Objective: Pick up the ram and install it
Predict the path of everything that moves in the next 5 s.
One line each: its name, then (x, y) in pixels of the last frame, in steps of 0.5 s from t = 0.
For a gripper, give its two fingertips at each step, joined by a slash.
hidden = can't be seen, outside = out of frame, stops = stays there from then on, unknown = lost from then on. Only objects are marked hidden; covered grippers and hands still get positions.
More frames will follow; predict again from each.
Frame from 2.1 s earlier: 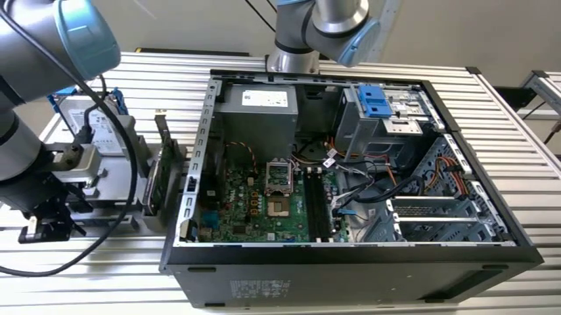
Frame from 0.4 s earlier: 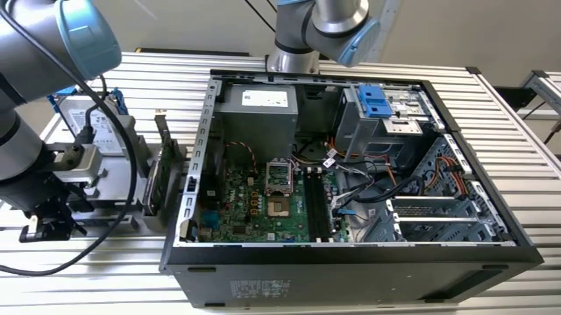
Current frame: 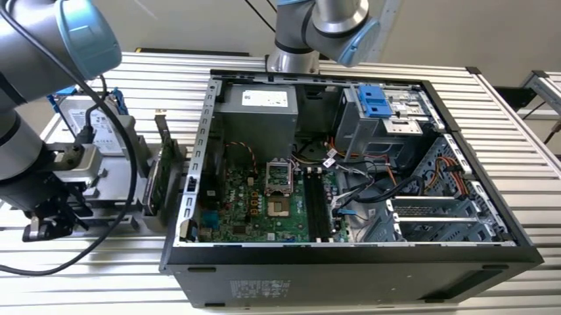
gripper: (68, 247)/(83, 197) (68, 246)/(84, 197) (68, 247)/(84, 197) (68, 247)/(84, 197) (80, 224)/(80, 224) stops

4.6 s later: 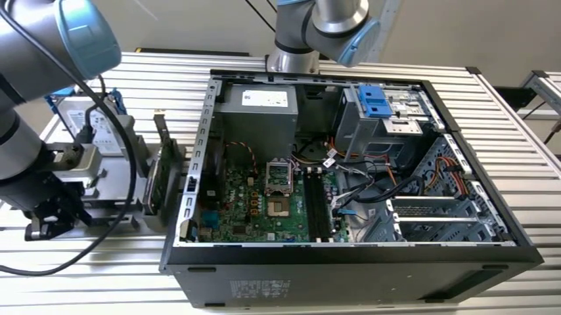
RAM stick: (86, 220) (85, 219) (83, 218) (81, 216) (80, 214) (78, 213) (78, 213) (77, 212) (77, 211) stops
gripper: (79, 224)/(79, 224) (78, 222)/(78, 222) (76, 221)/(76, 221) (74, 219)/(74, 219) (73, 217)/(73, 217) (72, 216)/(72, 216) (71, 215)/(71, 215) (71, 215)/(71, 215) stops

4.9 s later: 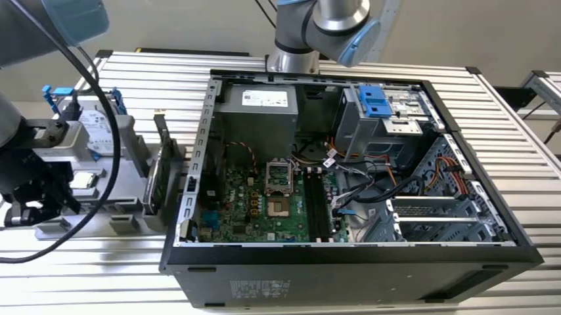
RAM stick: (75, 209) (73, 207) (71, 206) (70, 204) (68, 203) (68, 202) (67, 201) (66, 200) stops
gripper: (68, 212)/(68, 212) (67, 211)/(67, 211) (66, 209)/(66, 209) (64, 207)/(64, 207) (63, 206)/(63, 206) (61, 205)/(61, 205) (59, 203)/(59, 203) stops

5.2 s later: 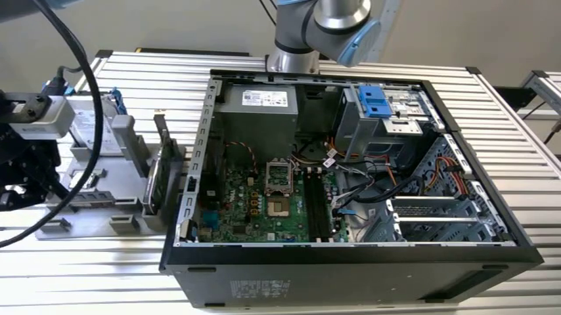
RAM stick: (63, 196) (61, 193) (58, 191) (56, 188) (55, 186) (53, 184) (51, 181) (49, 179) (47, 176) (45, 174) (43, 172)
gripper: (56, 199)/(56, 199) (53, 197)/(53, 197) (51, 194)/(51, 194) (48, 191)/(48, 191) (45, 188)/(45, 188) (43, 186)/(43, 186) (41, 184)/(41, 184) (39, 181)/(39, 181) (36, 178)/(36, 178) (34, 175)/(34, 175) (32, 173)/(32, 173)

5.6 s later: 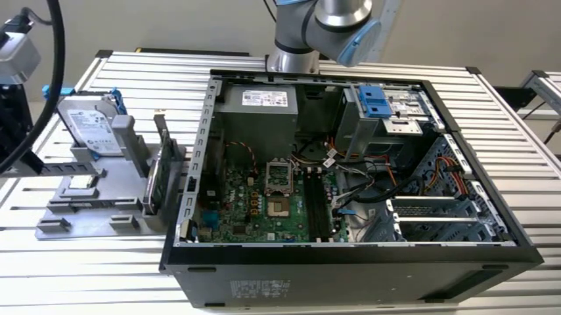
RAM stick: (41, 169) (39, 167) (37, 164) (35, 162) (34, 160) (32, 157) (31, 155) (29, 153) stops
gripper: (29, 171)/(29, 171) (27, 168)/(27, 168) (25, 166)/(25, 166) (23, 163)/(23, 163) (20, 161)/(20, 161) (18, 158)/(18, 158) (16, 156)/(16, 156) (14, 154)/(14, 154) (12, 152)/(12, 152) stops

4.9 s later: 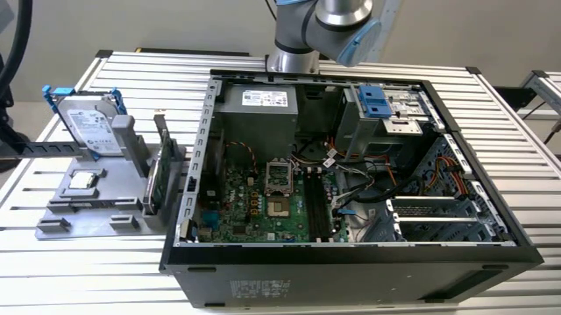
RAM stick: (25, 150) (28, 150) (30, 150) (33, 150) (35, 150) (39, 150) (45, 150) (51, 150) (57, 150) (62, 150) (66, 150)
gripper: (11, 151)/(11, 151) (11, 151)/(11, 151) (12, 151)/(12, 151) (18, 151)/(18, 151) (23, 151)/(23, 151) (29, 151)/(29, 151) (34, 151)/(34, 151) (40, 151)/(40, 151) (46, 151)/(46, 151) (52, 151)/(52, 151) (58, 151)/(58, 151)

